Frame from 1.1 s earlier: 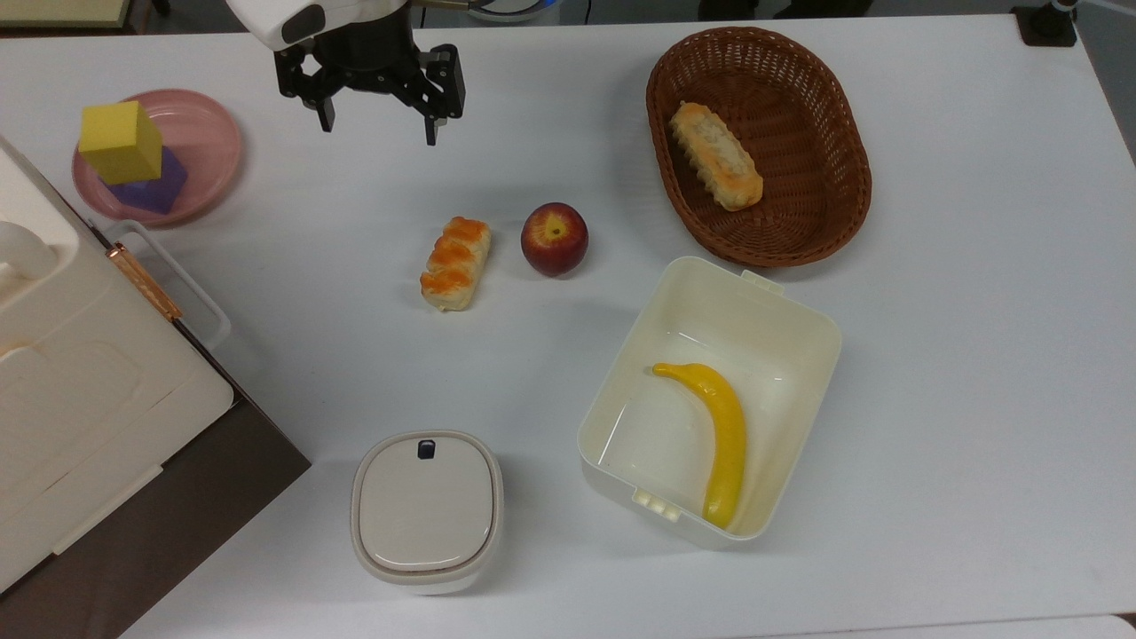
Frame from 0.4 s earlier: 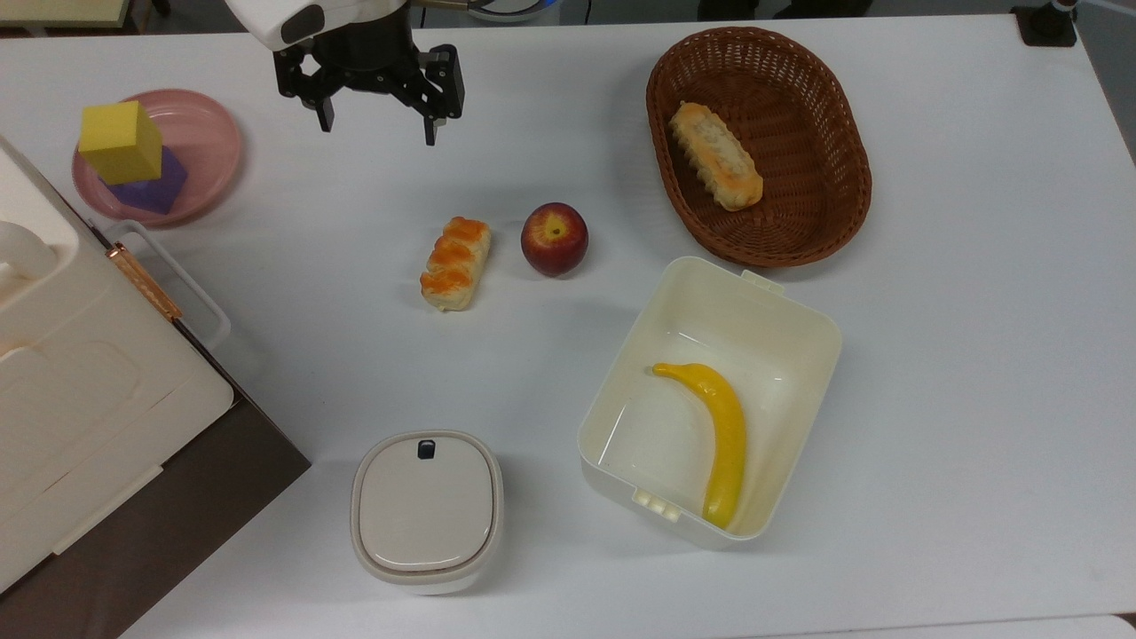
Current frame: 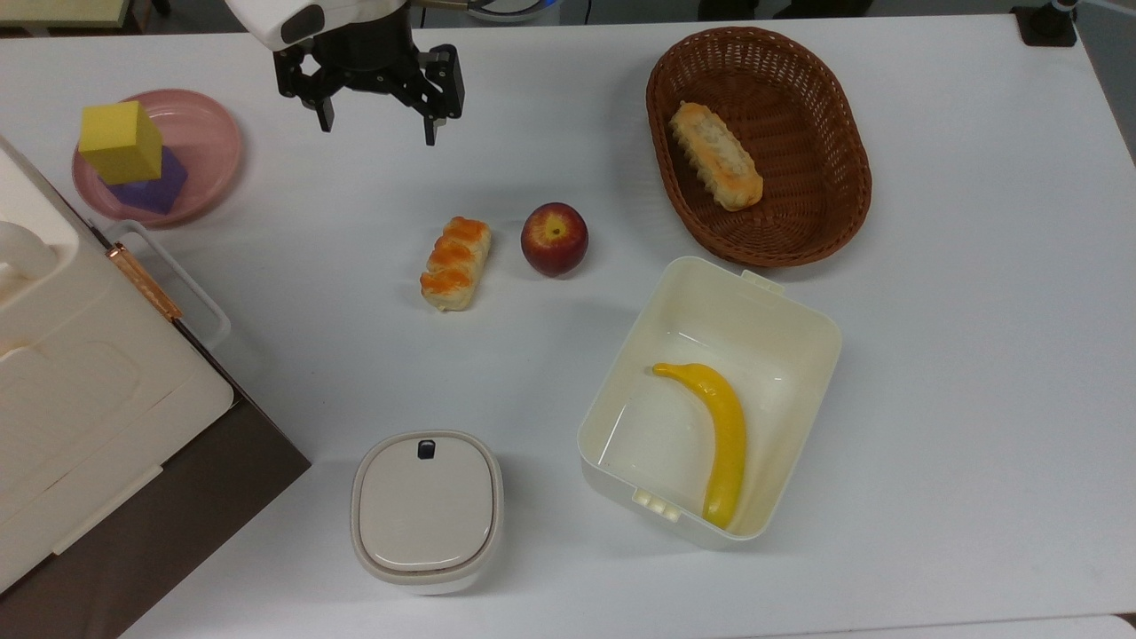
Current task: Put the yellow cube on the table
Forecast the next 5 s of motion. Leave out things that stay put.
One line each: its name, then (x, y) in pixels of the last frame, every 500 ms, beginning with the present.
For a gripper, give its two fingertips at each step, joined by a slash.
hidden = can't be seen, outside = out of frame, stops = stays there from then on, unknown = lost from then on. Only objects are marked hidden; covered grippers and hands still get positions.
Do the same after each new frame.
gripper: (331, 126)/(426, 139) (328, 125)/(423, 139) (327, 125)/(421, 139) (342, 120)/(435, 133) (347, 112)/(438, 128) (336, 109)/(428, 125) (329, 107)/(422, 125) (310, 101)/(404, 120) (294, 98)/(388, 116) (221, 76)/(319, 95) (120, 48)/(217, 65)

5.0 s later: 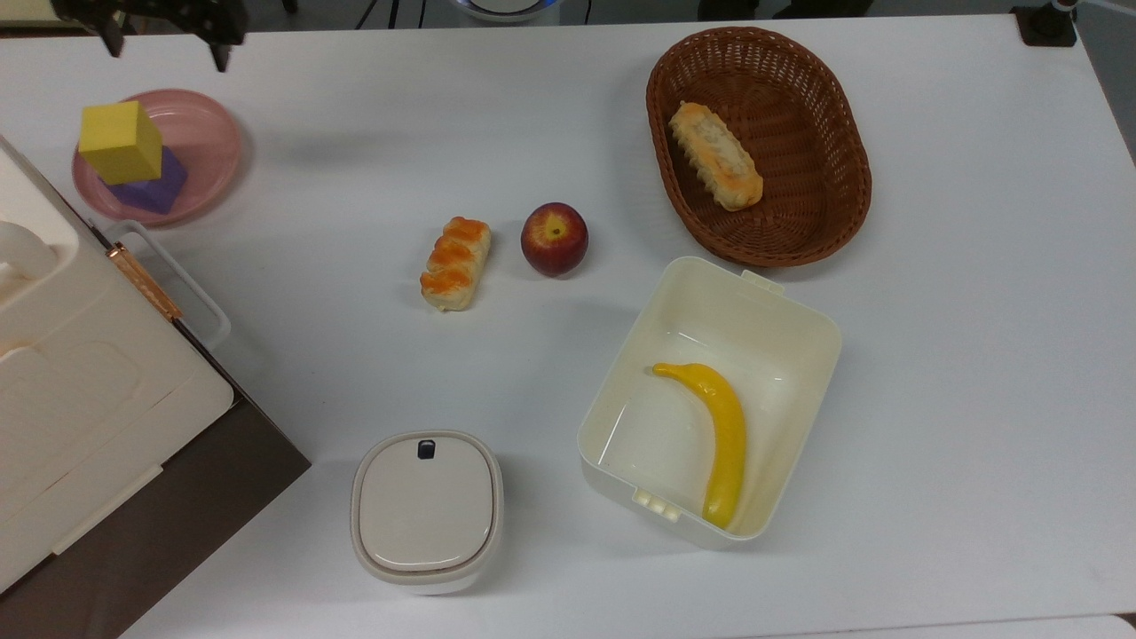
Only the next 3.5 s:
yellow cube: (121, 142) (121, 142) (121, 142) (118, 143) (117, 144) (122, 144) (186, 175) (367, 271)
gripper: (127, 51)/(224, 67) (61, 34)/(154, 47) (41, 74)/(127, 84) (60, 119)/(142, 126) (72, 132)/(139, 137) (94, 136)/(142, 139) (156, 159)/(206, 165) (228, 191)/(311, 204)

